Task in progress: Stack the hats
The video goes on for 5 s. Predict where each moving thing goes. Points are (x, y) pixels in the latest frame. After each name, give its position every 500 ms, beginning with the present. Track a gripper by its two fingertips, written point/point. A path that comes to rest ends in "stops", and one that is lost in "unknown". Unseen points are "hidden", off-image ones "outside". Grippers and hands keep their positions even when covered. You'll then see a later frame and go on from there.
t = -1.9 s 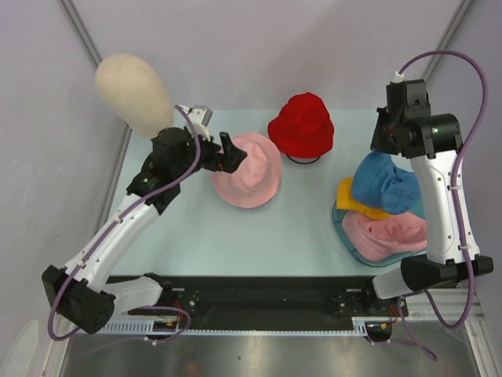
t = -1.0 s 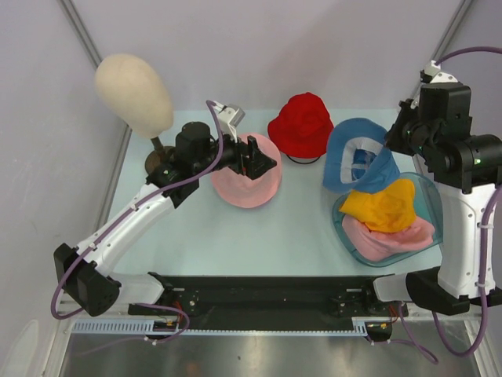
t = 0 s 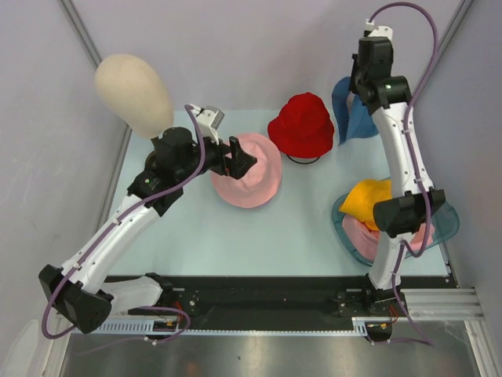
blue bucket hat: (355, 110) (325, 110) (309, 112) (308, 118) stops
yellow bucket hat: (380, 205) (380, 205) (380, 205) (380, 205) (380, 205) (380, 205) (380, 205) (380, 205) (380, 205) (380, 202) (365, 188)
robot's left gripper: (233, 149)/(256, 158) (222, 156)/(246, 164) (219, 159)/(243, 167) (216, 163)/(241, 170) (216, 164)/(240, 171) (216, 164)/(240, 171) (208, 162)/(234, 166) (201, 164)/(228, 165) stops
robot's right gripper: (360, 82)/(360, 82) (302, 83)/(302, 83) (277, 96)/(277, 96) (271, 121)/(271, 121) (273, 130)/(273, 130) (260, 118)/(276, 113) (289, 103)/(308, 101) (352, 188)/(374, 194) (350, 188)/(372, 193) (360, 196)/(363, 196) (377, 152)/(377, 152)

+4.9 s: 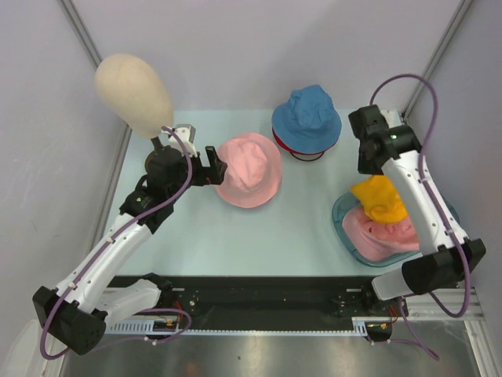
yellow bucket hat: (381, 198) (324, 164) (299, 151) (275, 138) (263, 140) (268, 149) (277, 148) (277, 147) (263, 151) (257, 158) (257, 163)
robot's left gripper: (198, 163)/(225, 164) (198, 158)/(225, 159) (195, 156)/(223, 157) (188, 157)/(216, 158) (183, 159)/(210, 156) (182, 162)/(207, 158) (181, 164)/(207, 159) (180, 164)/(205, 160) (178, 166)/(203, 161) (180, 170)/(203, 163) (205, 172)/(219, 163)
robot's right gripper: (375, 172)/(375, 172) (358, 139)/(358, 139) (317, 98)/(317, 98) (258, 105)/(258, 105) (231, 135)/(231, 135) (236, 151)/(236, 151) (264, 141)/(264, 141) (259, 142)/(259, 142) (222, 157)/(222, 157) (219, 169)/(219, 169) (224, 170)/(224, 170)

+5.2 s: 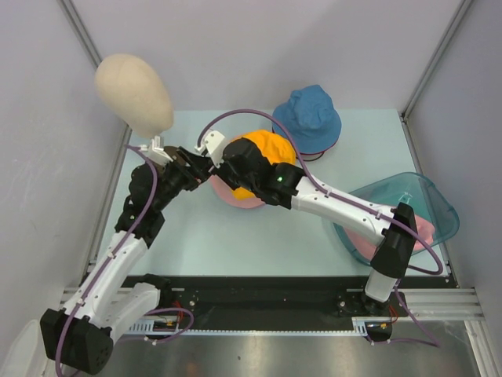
yellow bucket hat: (257, 163) (255, 164) (249, 163) (244, 163) (242, 165) (239, 164) (234, 171) (238, 169) stops
robot's left gripper: (210, 167)/(221, 159) (223, 160)/(224, 159) (211, 159)/(211, 159) (208, 163)/(208, 163) (207, 165)/(207, 165) (206, 164)/(206, 164) (202, 178)/(202, 178) (210, 176)/(210, 176) (211, 174)/(211, 174) (211, 173)/(211, 173) (210, 168)/(210, 168)
robot's right gripper: (223, 169)/(223, 169) (221, 171)/(221, 171) (229, 169)/(248, 151) (266, 137)/(285, 130) (269, 149)/(269, 149) (267, 142)/(267, 142) (252, 157)/(252, 157) (272, 148)/(286, 144) (271, 147)/(282, 145) (264, 151)/(276, 148) (270, 151)/(270, 151)

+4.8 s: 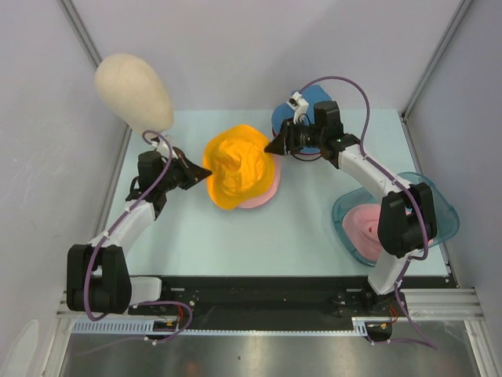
yellow bucket hat: (239, 167) (241, 167) (243, 169) (243, 171) (245, 171) (248, 171) stops
pink bucket hat: (386, 233) (386, 233) (386, 233) (386, 233) (386, 233) (386, 233) (386, 233) (386, 233) (386, 233) (389, 220) (383, 165)
robot's left gripper: (210, 172)/(210, 172) (210, 164)/(210, 164) (211, 164)/(211, 164) (211, 171)/(211, 171) (215, 170)/(215, 170) (205, 171)/(215, 167) (175, 174)/(197, 164) (167, 179)/(190, 169) (169, 185)/(192, 175) (169, 185)/(192, 175) (168, 165)/(192, 157)
robot's right gripper: (265, 150)/(269, 148) (275, 151)/(275, 151) (276, 157)/(276, 157) (278, 158)/(278, 158) (280, 163)/(280, 163) (280, 167)/(281, 167) (300, 171)/(318, 168) (353, 211)/(373, 223) (376, 235)/(388, 252) (388, 240)/(388, 240) (399, 153)/(399, 153)

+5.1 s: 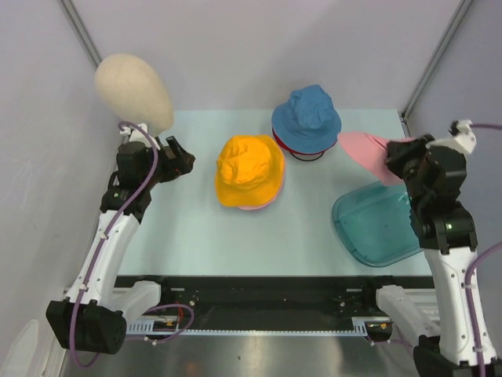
pink bucket hat: (381, 156) (270, 124) (250, 132) (250, 153) (251, 149) (215, 93) (154, 80) (144, 86) (140, 92) (135, 90) (116, 78)
robot's left gripper: (169, 165)/(193, 157) (181, 144)/(203, 141) (196, 139)/(211, 136) (208, 167)/(218, 156) (219, 150)/(219, 150) (177, 84)/(177, 84) (122, 63)/(122, 63) (109, 85)/(109, 85) (105, 111)/(105, 111) (95, 97)/(95, 97) (63, 74)/(63, 74)
robot's right gripper: (389, 142)/(389, 142) (278, 114)/(278, 114) (254, 124)/(254, 124) (263, 161)/(263, 161) (267, 158)/(267, 158) (243, 124)/(243, 124) (204, 152)/(218, 138) (220, 160)/(235, 147) (228, 170)/(244, 157) (224, 164)/(240, 151) (208, 162)/(223, 149)

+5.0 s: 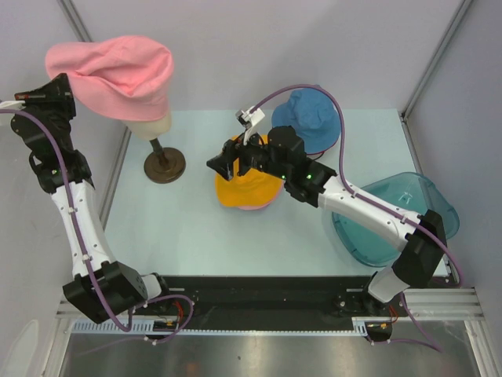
pink bucket hat: (115, 78) (115, 86) (117, 91) (115, 90) (113, 88) (114, 87) (115, 87) (116, 87) (118, 91) stops
robot's left gripper: (62, 74)/(62, 74) (67, 98)/(67, 98) (74, 110)/(74, 110) (72, 104)/(72, 104) (68, 98)/(68, 98) (69, 99)/(69, 99) (69, 100)/(69, 99) (72, 107)/(72, 107) (87, 128)/(87, 128) (90, 126)/(90, 125) (91, 127)/(87, 109)
robot's right gripper: (208, 162)/(223, 150) (209, 162)/(223, 149) (179, 122)/(193, 113) (152, 126)/(165, 117) (153, 123)/(168, 114) (158, 127)/(172, 120) (159, 117)/(171, 111) (155, 116)/(167, 109) (155, 125)/(168, 117) (154, 122)/(168, 113) (155, 121)/(169, 112)

